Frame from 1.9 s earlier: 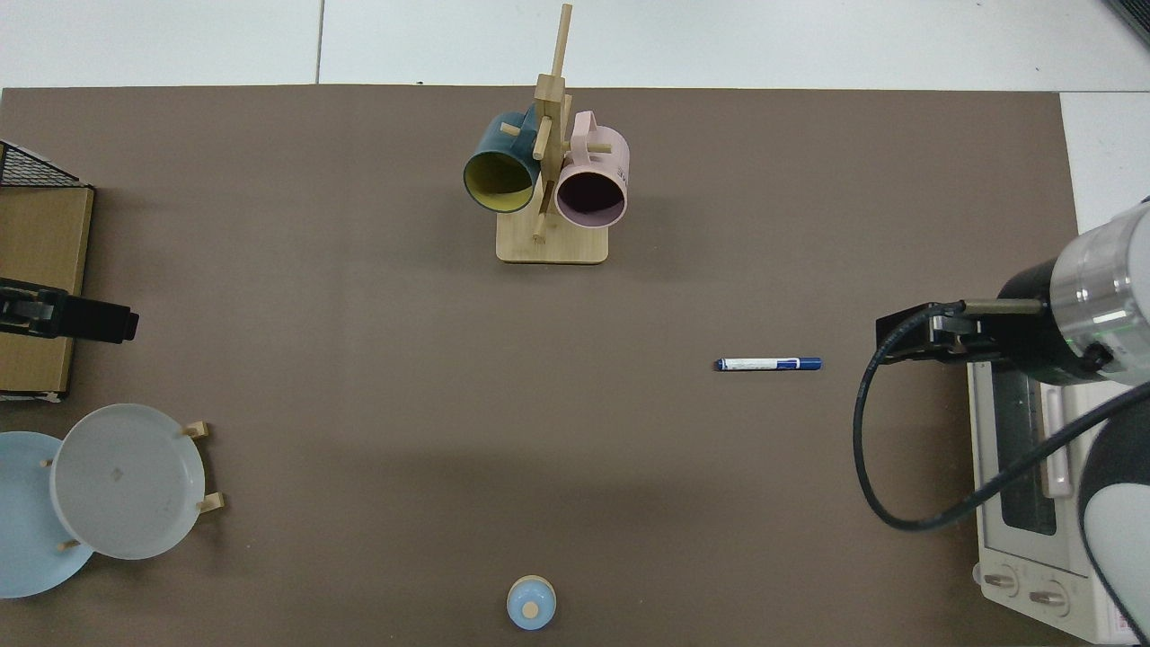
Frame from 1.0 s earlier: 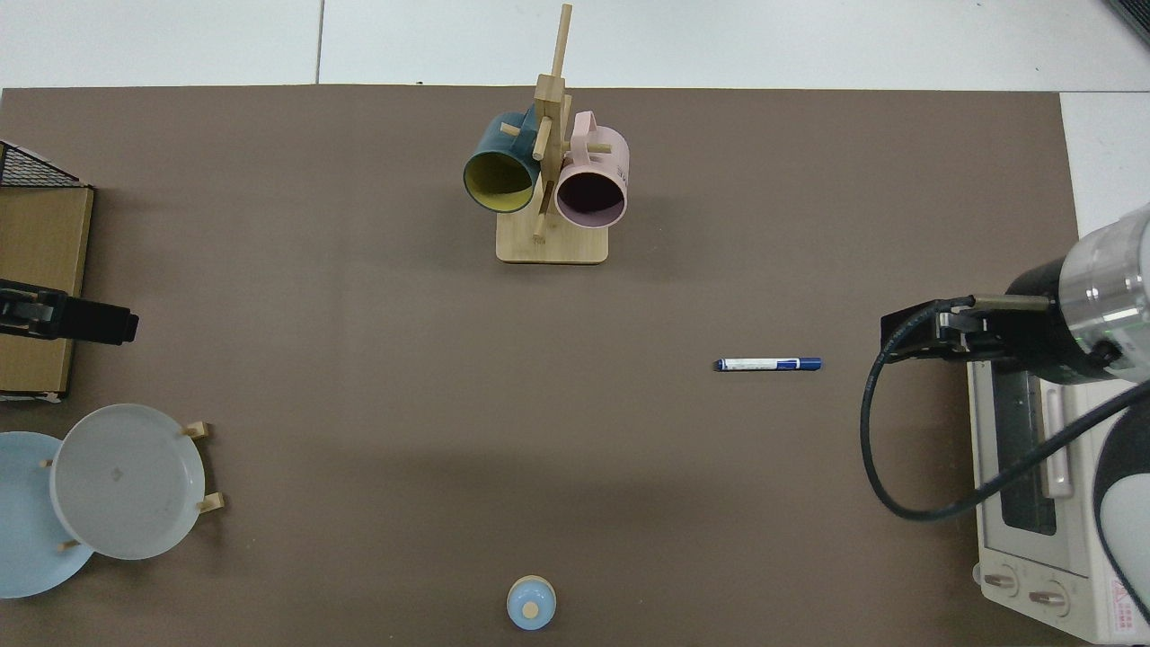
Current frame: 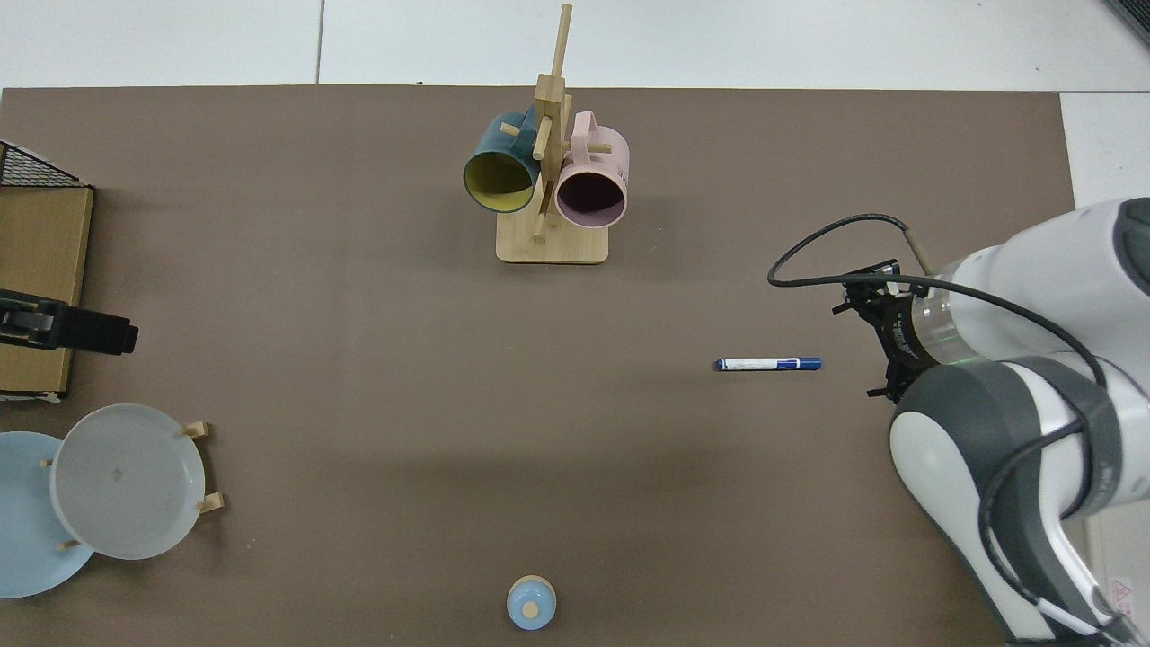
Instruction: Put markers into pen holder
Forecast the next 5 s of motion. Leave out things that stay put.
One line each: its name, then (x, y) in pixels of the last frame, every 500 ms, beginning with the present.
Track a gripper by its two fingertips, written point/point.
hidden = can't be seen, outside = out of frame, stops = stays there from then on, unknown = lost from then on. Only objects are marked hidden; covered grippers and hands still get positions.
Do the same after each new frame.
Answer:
white marker with blue cap: (769, 363) (769, 363) (769, 363) (769, 363) (769, 363) (769, 363) (769, 367) (763, 354) (710, 355) (617, 380) (579, 399)
robot's left gripper: (128, 340)/(23, 323) (128, 340)/(23, 323) (137, 341)/(33, 323) (139, 341)/(35, 323) (139, 342)/(35, 323) (142, 343)/(37, 324) (146, 344)/(42, 324) (149, 346)/(45, 326) (180, 349)/(85, 324) (264, 377)/(188, 321) (359, 379)/(307, 296)
robot's right gripper: (877, 388)/(844, 313) (805, 384)/(786, 315) (796, 382)/(780, 317) (788, 389)/(773, 328) (787, 393)/(772, 333) (786, 387)/(777, 349) (784, 372)/(781, 361) (783, 356)/(781, 345) (737, 356)/(734, 343) (637, 384)/(633, 370) (612, 399)/(608, 385)

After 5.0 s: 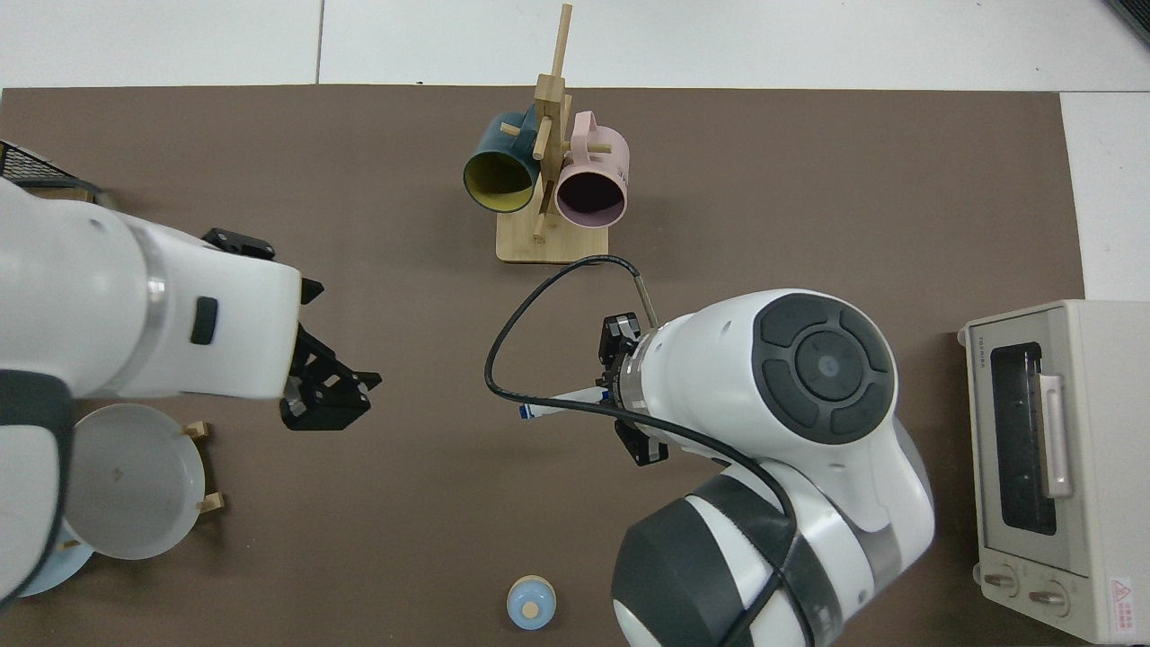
white marker with blue cap: (579, 399) (546, 410) (546, 410) (544, 406) (540, 403) (537, 400) (535, 399) (526, 393) (531, 370) (519, 350) (489, 340)
robot's left gripper: (365, 380)/(313, 298) (509, 403)/(472, 324) (518, 409)/(488, 338) (534, 421)/(509, 351) (544, 429)/(523, 367) (538, 409)/(530, 387) (536, 408)/(531, 390) (532, 404)/(526, 387) (517, 390)/(510, 372) (498, 373)/(490, 356) (468, 363)/(460, 346)
robot's right gripper: (611, 400)/(608, 385) (574, 413)/(571, 398) (575, 412)/(572, 396) (572, 413)/(569, 397) (569, 409)/(566, 393) (564, 398)/(561, 382) (563, 398)/(560, 383) (574, 414)/(563, 354) (621, 407)/(597, 319) (696, 403)/(634, 339) (882, 321)/(803, 298)

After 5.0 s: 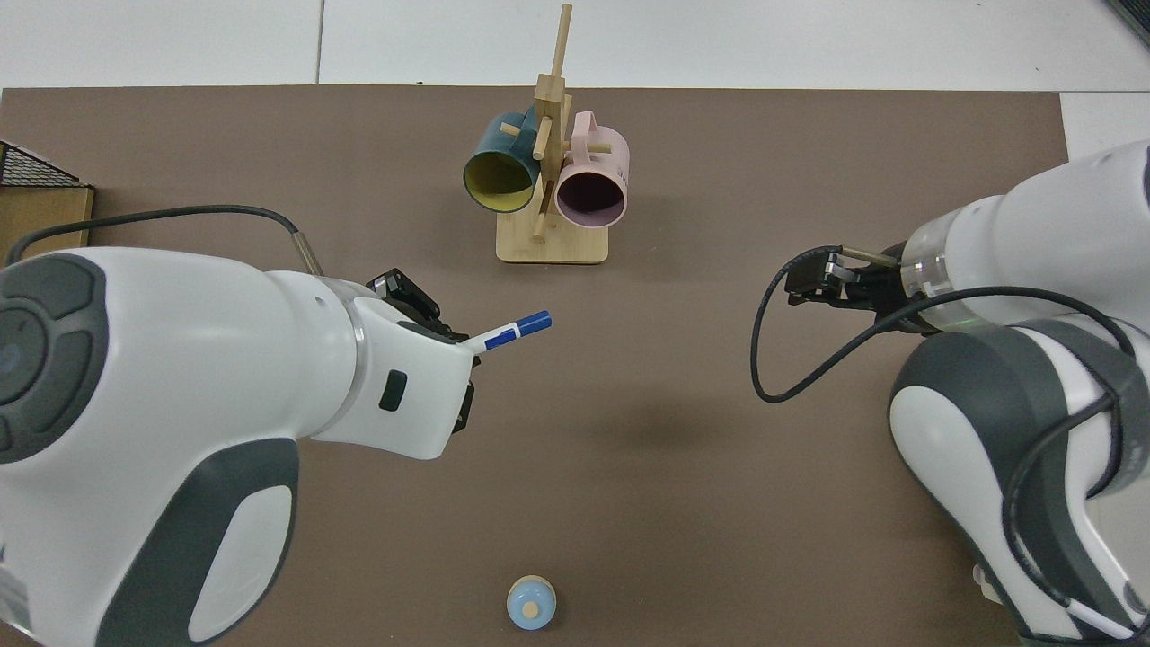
white marker with blue cap: (491, 340) (445, 336) (427, 339) (419, 340) (414, 338) (325, 323) (132, 298) hidden hidden hidden hidden
robot's left gripper: (469, 363)/(461, 346) (424, 362)/(416, 345) (401, 366)/(393, 348) (393, 365)/(385, 348) (389, 365)/(381, 348) (340, 356)/(331, 337) (92, 324)/(83, 303) outside outside outside outside
robot's right gripper: (876, 322)/(797, 297) (940, 335)/(848, 328) (907, 345)/(811, 346) (923, 342)/(827, 341) (938, 340)/(842, 335) stops

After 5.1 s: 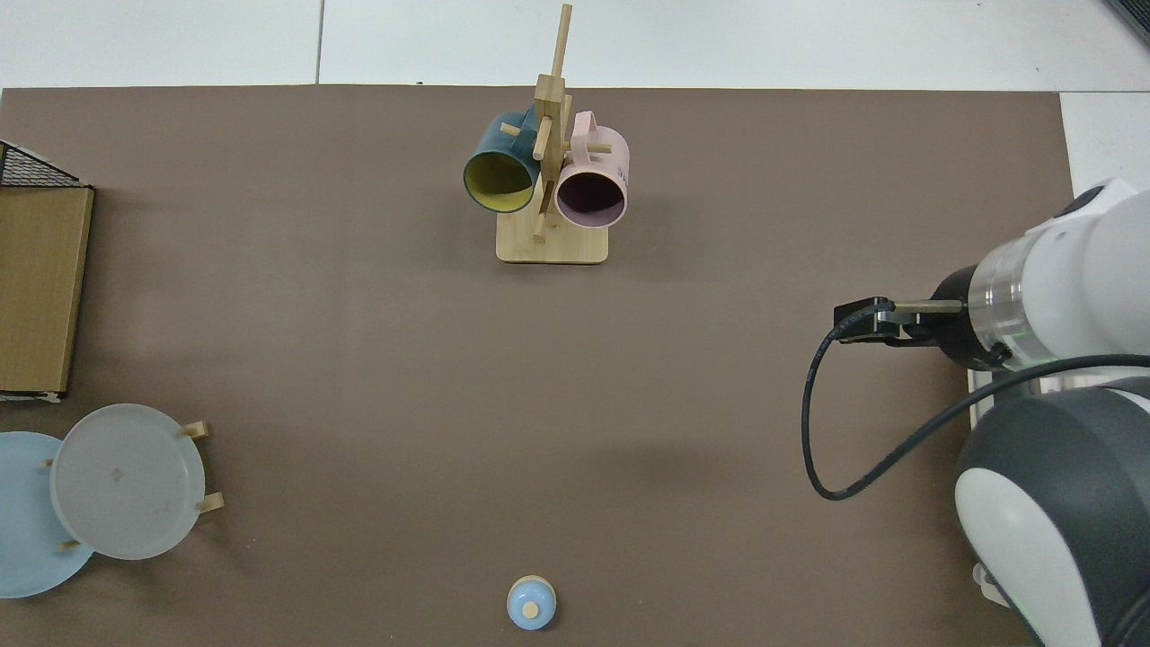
robot's left gripper: outside outside outside outside outside outside outside outside outside outside (98, 319)/(13, 257)

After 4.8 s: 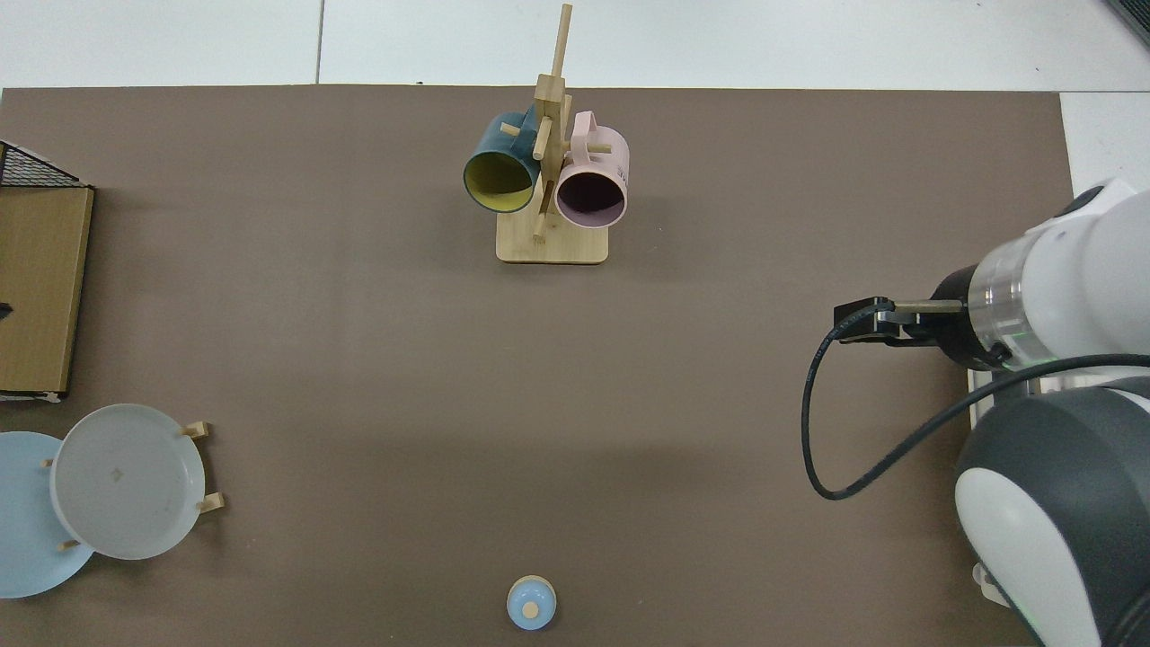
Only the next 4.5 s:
robot's left gripper: outside (192, 317)/(97, 280) (193, 318)/(95, 289) (171, 318)/(70, 292) (166, 316)/(64, 289) (151, 316)/(49, 291) stops
robot's right gripper: (942, 340)/(848, 333) (942, 340)/(848, 333) (942, 340)/(848, 333) (942, 340)/(848, 333) (942, 340)/(848, 333) (942, 340)/(848, 333) (944, 339)/(849, 333) (947, 339)/(853, 331) (946, 337)/(852, 334) (953, 315)/(859, 310)

